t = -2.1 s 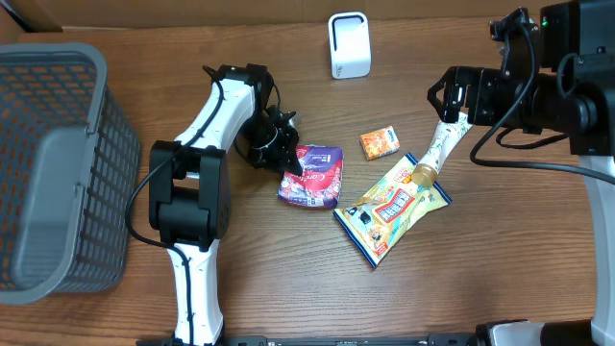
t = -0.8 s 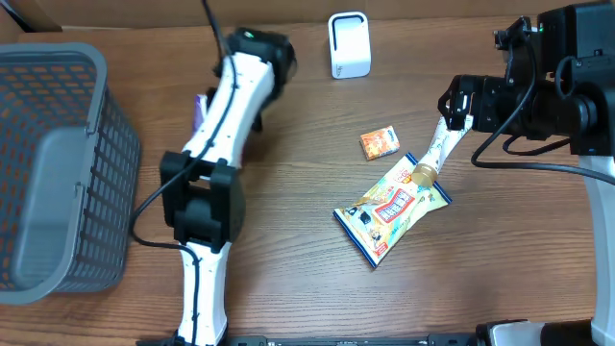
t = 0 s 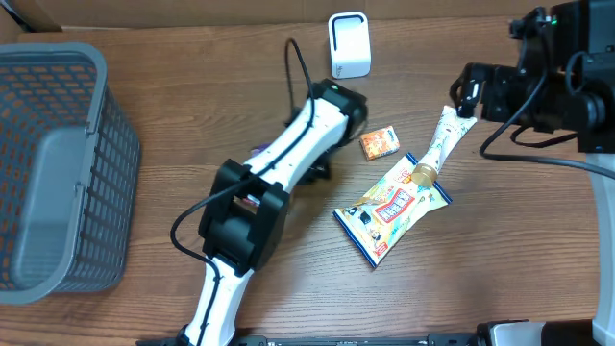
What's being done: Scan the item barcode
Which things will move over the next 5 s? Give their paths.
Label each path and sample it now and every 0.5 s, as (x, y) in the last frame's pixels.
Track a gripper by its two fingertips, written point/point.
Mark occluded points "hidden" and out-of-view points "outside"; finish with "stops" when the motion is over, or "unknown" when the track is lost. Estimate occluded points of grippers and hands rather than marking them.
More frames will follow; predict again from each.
purple and pink Carefree pack: (266, 181) (272, 190) (272, 190) (272, 190) (272, 190) (271, 190) (282, 183) (309, 167) (322, 160) stops
robot's left gripper: (283, 181)/(286, 181) (319, 170)/(327, 170) (220, 117)/(266, 102) (196, 119)/(239, 98) (195, 120)/(238, 99) (195, 120)/(238, 99) (195, 120)/(238, 99) (207, 130)/(251, 112) (231, 153)/(274, 139) (236, 152)/(278, 139) (236, 152)/(279, 139)
robot's right gripper: (453, 93)/(511, 99) (460, 89)/(516, 99) (380, 106)/(417, 113) (304, 155)/(336, 164) (283, 187)/(311, 194) (287, 197)/(305, 202) (296, 193)/(304, 195) (344, 164)/(358, 167) (333, 151)/(360, 155) (329, 151)/(367, 157) (329, 160)/(360, 166)

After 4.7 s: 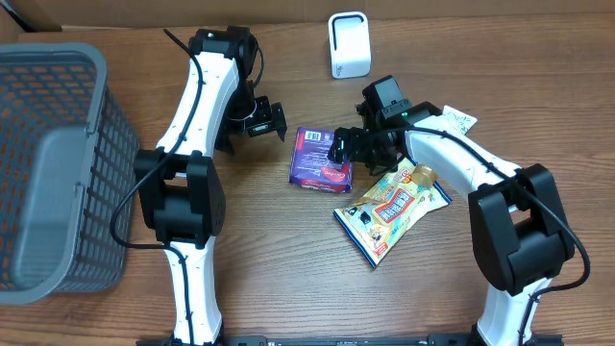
purple and pink Carefree pack: (322, 160) (322, 160) (330, 163) (330, 163) (330, 163) (330, 164) (329, 164) (329, 165) (331, 167) (358, 157) (364, 156)
robot's left gripper: (236, 152)/(279, 139) (236, 152)/(279, 139) (237, 151)/(279, 138) (258, 149)/(296, 141) (286, 168)/(302, 165) (291, 171)/(303, 168) (251, 145)/(290, 133) (234, 147)/(276, 134) stops
robot's right gripper: (330, 158)/(366, 164) (336, 166)/(366, 172) (346, 153)/(382, 157) (364, 138)/(404, 149) (379, 133)/(418, 149) (374, 135)/(410, 149) (346, 137)/(376, 144) (341, 156)/(363, 162) (350, 159)/(357, 161) (378, 142)/(378, 142) (384, 139)/(384, 139)

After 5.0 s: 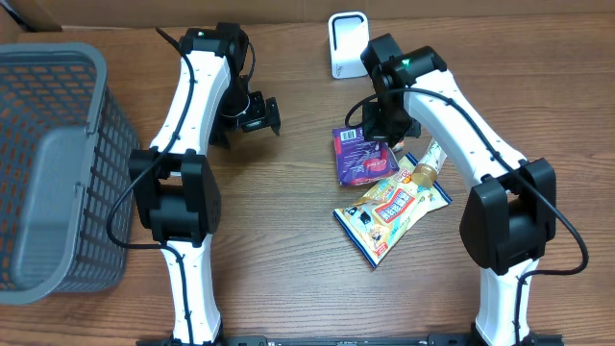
purple and pink Carefree pack: (364, 156) (376, 149) (354, 177) (334, 194) (314, 201) (300, 213) (285, 225) (286, 224) (297, 216) (327, 147) (368, 76)
robot's right gripper: (384, 139)/(384, 139) (387, 128)/(387, 128) (361, 157)/(362, 157) (317, 184)/(326, 180) (307, 172)/(342, 166) (316, 175)/(346, 169) (297, 206)/(316, 198) (302, 213)/(308, 210) (316, 200)/(317, 200) (348, 143)/(348, 143) (387, 78)/(387, 78)

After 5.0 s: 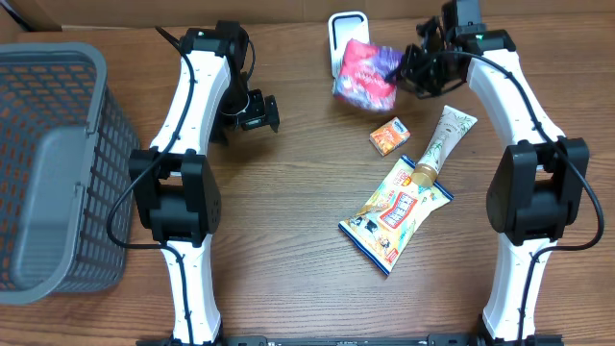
purple and pink Carefree pack: (368, 76) (341, 25) (355, 22) (449, 29) (613, 75) hidden hidden hidden hidden hidden hidden
robot's left gripper: (230, 143)/(272, 130) (233, 128)/(274, 115) stops
robot's right gripper: (387, 78)/(387, 78) (361, 34)/(361, 34) (362, 35)/(362, 35) (485, 26)/(485, 26) outside outside outside outside (480, 58)/(513, 89) (394, 85)/(429, 101) (388, 114)/(415, 128)

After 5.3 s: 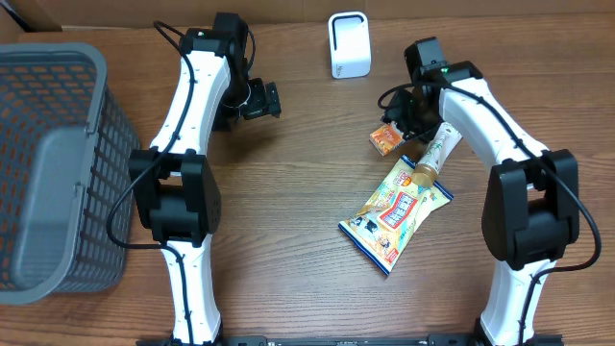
small orange packet: (389, 136) hidden (389, 136) (379, 140) (368, 143) (356, 144) (356, 144) (357, 144) (358, 143) (356, 145) (350, 149)
robot's right gripper: (387, 123)/(408, 135) (359, 137)/(381, 148) (380, 118)/(386, 120) (415, 112)/(415, 112) (400, 141)/(400, 141) (365, 159)/(365, 159) (392, 116)/(392, 116) (365, 143)/(365, 143) (386, 111)/(386, 111) (373, 128)/(373, 128) (371, 163)/(371, 163)

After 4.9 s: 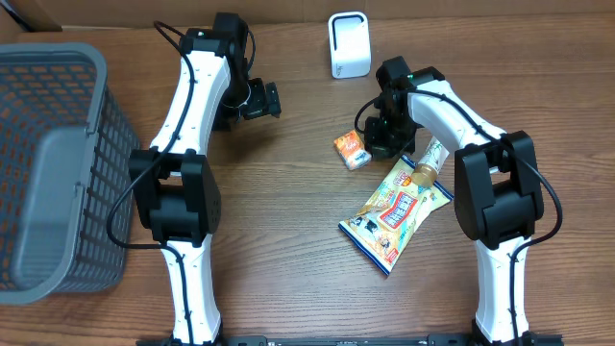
small orange packet: (353, 149) (346, 150) (346, 150) (346, 150) (346, 150) (335, 112) (359, 78) (365, 69) (367, 75) hidden hidden
robot's right gripper: (373, 159)/(373, 159) (364, 156)/(366, 156) (355, 144)/(373, 148) (353, 151)/(359, 152) (355, 151)/(355, 151) (345, 116)/(345, 116) (372, 81)/(372, 81) (375, 74)/(375, 74) (375, 77)/(375, 77) (395, 64)/(395, 64) (373, 24)/(373, 23)

